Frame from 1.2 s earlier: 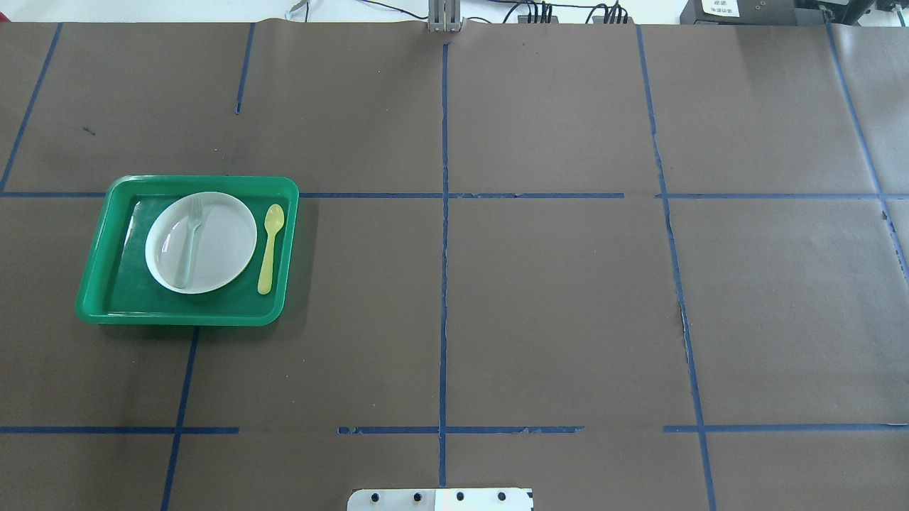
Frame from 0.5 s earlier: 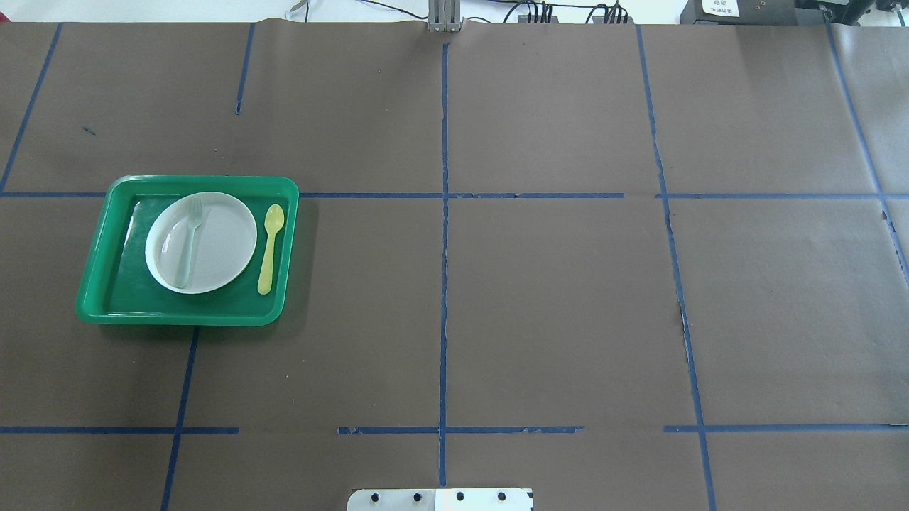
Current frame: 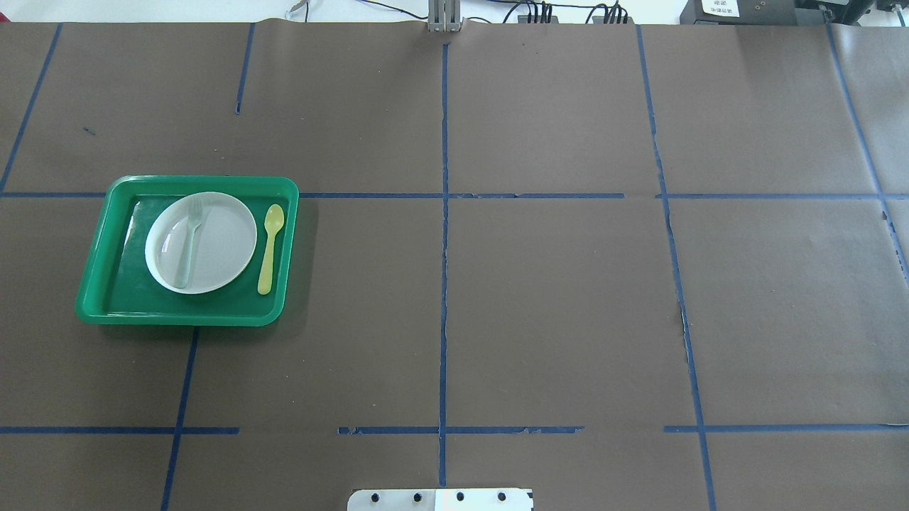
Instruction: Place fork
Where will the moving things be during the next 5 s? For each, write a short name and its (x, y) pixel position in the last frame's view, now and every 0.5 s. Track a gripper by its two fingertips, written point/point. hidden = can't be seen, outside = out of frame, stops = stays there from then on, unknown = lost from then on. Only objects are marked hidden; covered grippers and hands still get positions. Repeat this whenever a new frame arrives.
pale green plastic fork: (190, 244) (190, 244) (190, 244) (190, 244) (190, 244) (190, 244) (179, 236) (143, 224) (109, 237) (121, 241) (129, 243)
robot's left gripper: outside (29, 187)/(83, 198) (123, 223)/(173, 228) (160, 238)/(203, 241) (176, 250)/(207, 253) (180, 252)/(202, 254) (182, 247)/(191, 248) (133, 232)/(143, 234) (103, 248)/(113, 249) (113, 249)/(124, 250) (108, 245)/(133, 248)

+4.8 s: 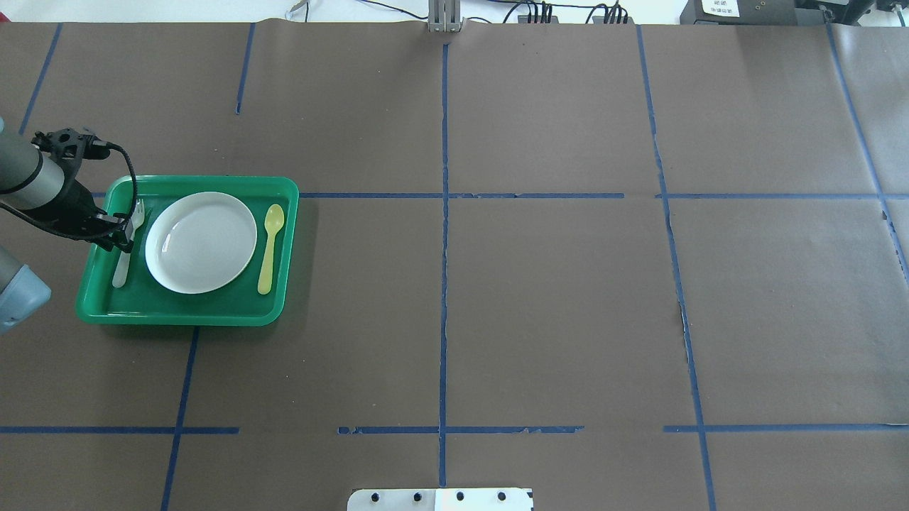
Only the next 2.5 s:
robot's left gripper: (112, 247)/(129, 249) (82, 232)/(132, 236) outside/(16, 196) outside outside outside

